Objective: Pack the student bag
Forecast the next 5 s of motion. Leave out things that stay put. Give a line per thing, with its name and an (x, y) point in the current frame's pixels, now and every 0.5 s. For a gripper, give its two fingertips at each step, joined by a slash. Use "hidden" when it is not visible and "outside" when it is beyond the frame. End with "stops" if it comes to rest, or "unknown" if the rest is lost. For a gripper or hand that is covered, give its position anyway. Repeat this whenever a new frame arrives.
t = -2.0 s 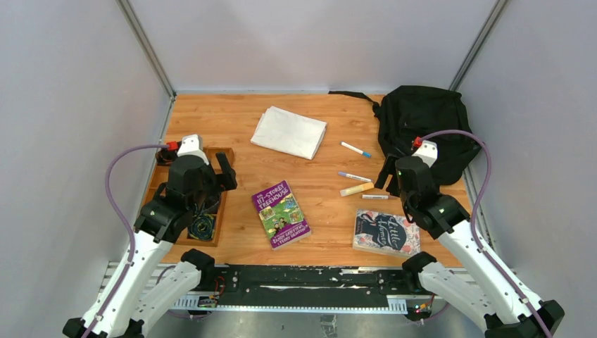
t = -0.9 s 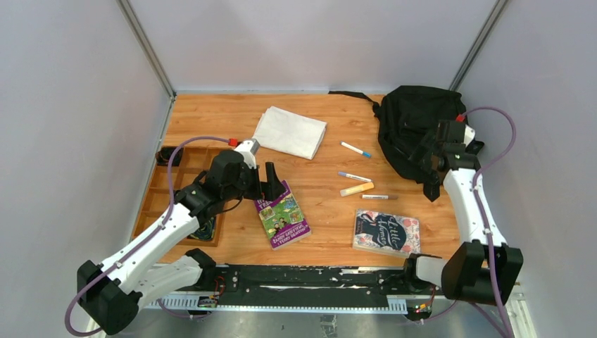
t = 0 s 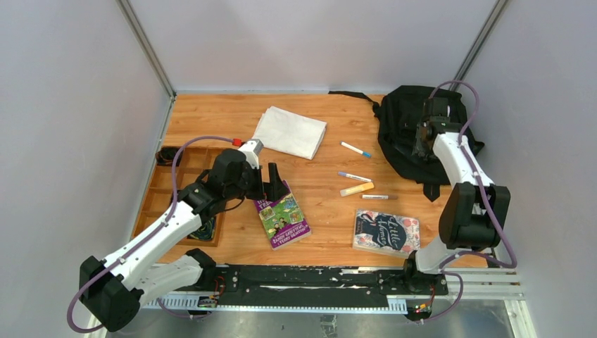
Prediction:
black backpack: (424, 134) (420, 137) (409, 145) (412, 152) (418, 152) (418, 152) (418, 152) (410, 155) stops
white marker with brown cap: (379, 197) (379, 197) (364, 203) stops
robot's left gripper: (265, 187)/(288, 190) (266, 189)/(289, 192) (285, 189)/(304, 192) (306, 179)/(325, 182) (293, 182)/(315, 187) (281, 178)/(304, 183) (294, 188)/(315, 193) (357, 164)/(375, 164) (386, 164)/(398, 166) (397, 159)/(410, 163) (409, 162)/(409, 162)
robot's right gripper: (421, 155)/(431, 157) (401, 150)/(401, 150) (391, 148)/(391, 148) (409, 143)/(419, 143) (394, 177)/(409, 179) (399, 181)/(418, 183) (410, 167)/(410, 167) (403, 135)/(403, 135) (399, 139)/(399, 139) (398, 142)/(398, 142) (402, 140)/(423, 144)

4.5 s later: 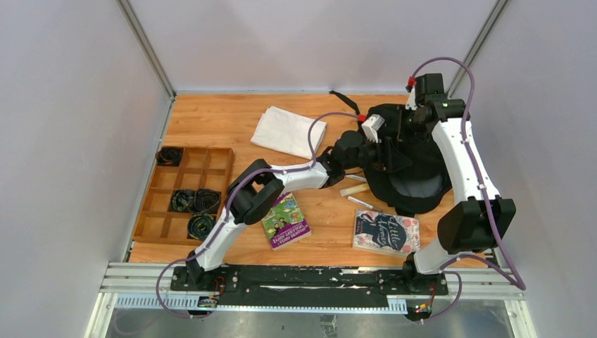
robot's left gripper: (398, 158)/(411, 162) (409, 162)/(409, 162) (412, 150)/(413, 150) (413, 151)/(413, 151) (413, 152)/(414, 152) (413, 154)/(414, 154) (367, 150)/(382, 152) (284, 173)/(310, 177) (258, 209)/(283, 205) (259, 206)/(285, 203) (248, 205)/(274, 201)
robot's right gripper: (397, 142)/(398, 142) (406, 141)/(427, 145) (411, 169)/(422, 184) (413, 157)/(411, 178) (422, 155)/(414, 175) (424, 155)/(424, 155) (433, 127)/(433, 127) (428, 119)/(428, 119) (422, 121)/(422, 121) (416, 138)/(421, 152) (391, 154)/(404, 160)

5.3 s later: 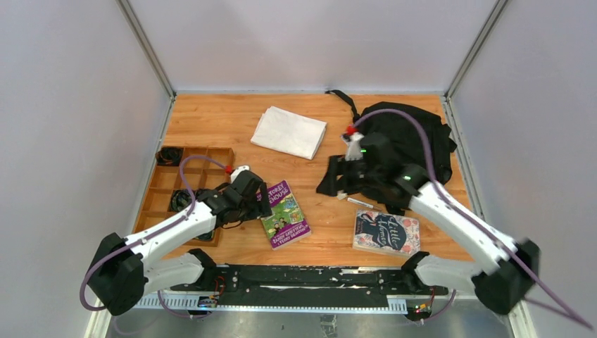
purple paperback book: (281, 215) (286, 213) (291, 212) (302, 210) (313, 209) (313, 209) (313, 210) (310, 212) (307, 213) (305, 215) (303, 216)
robot's left gripper: (245, 215)/(269, 210) (259, 215)/(278, 209) (273, 204)/(292, 200) (265, 193)/(289, 193) (259, 194)/(282, 191) (281, 176)/(302, 174) (282, 200)/(301, 198) (260, 198)/(282, 194) (262, 222)/(283, 214) (271, 222)/(290, 214) (279, 217)/(297, 208)
robot's right gripper: (318, 189)/(334, 186) (296, 206)/(311, 204) (306, 209)/(306, 209) (312, 201)/(312, 201) (312, 190)/(333, 178) (324, 224)/(342, 226) (318, 229)/(336, 233) (314, 210)/(337, 205) (307, 212)/(327, 202) (304, 220)/(318, 213) (312, 218)/(313, 218)

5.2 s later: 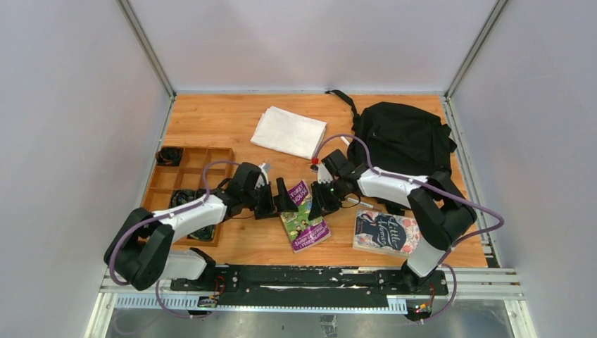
purple paperback book: (302, 216) (310, 203) (307, 198) (303, 190) (314, 163) (327, 136) (347, 132) (369, 132) (420, 165) (451, 174) (459, 181)
robot's left gripper: (278, 216)/(297, 209) (275, 205)/(293, 204) (288, 201)/(299, 200) (295, 190)/(297, 189) (306, 146)/(308, 144) (319, 134)/(319, 131) (323, 136)/(324, 134) (330, 141)/(332, 136) (334, 140)/(350, 143) (358, 162)/(368, 180) (381, 173)/(382, 199)
robot's right gripper: (311, 218)/(314, 218) (320, 206)/(323, 205) (316, 202)/(318, 201) (322, 192)/(334, 190) (340, 186)/(346, 195) (345, 165)/(343, 174) (344, 150)/(340, 155) (352, 153)/(353, 155) (418, 173)/(423, 177) (447, 184)/(453, 189) (455, 191)/(462, 196)

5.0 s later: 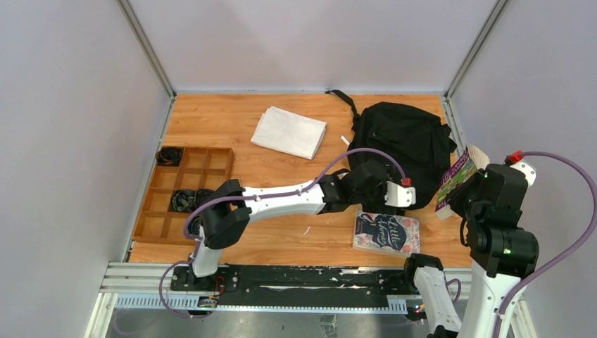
black backpack: (399, 154) (399, 154) (399, 155) (398, 157) (399, 157) (400, 157) (401, 157) (398, 145) (389, 144) stops
purple paperback book: (459, 181) (457, 182) (451, 183) (425, 182) (400, 180) (398, 182) (405, 163) (403, 142) (405, 142) (400, 145) (396, 139)
robot's left gripper: (381, 173)/(382, 199) (376, 171)/(377, 186) (390, 158)/(390, 158) (399, 130)/(399, 130) (402, 130)/(402, 130) (404, 134)/(405, 134) (406, 134)/(406, 134) (405, 127)/(405, 127) (403, 118)/(403, 118) (403, 120)/(403, 120) (404, 124)/(404, 124)
robot's right gripper: (455, 191)/(462, 196) (452, 192)/(459, 197) (452, 193)/(459, 198) (419, 194)/(424, 198) (399, 191)/(402, 196) (398, 194)/(397, 199) (404, 170)/(403, 175) (402, 142)/(401, 146) (404, 146)/(403, 150) (397, 148)/(397, 152) (387, 139)/(387, 143)

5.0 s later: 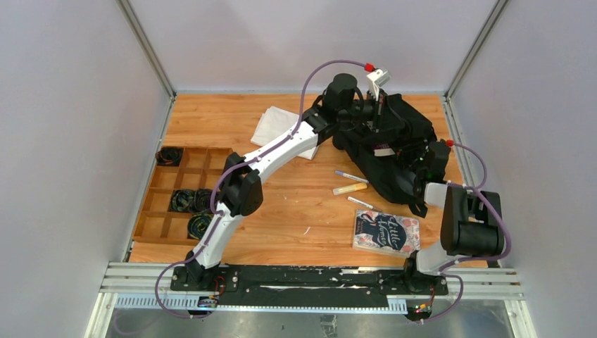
robot's right gripper: (386, 140)/(387, 144) (385, 143)/(385, 148) (384, 143)/(384, 147) (381, 139)/(381, 143) (380, 129)/(381, 145) (388, 136)/(392, 156) (393, 150)/(400, 170) (395, 160)/(395, 160) (392, 135)/(395, 154) (401, 151)/(414, 170) (399, 186)/(407, 191)

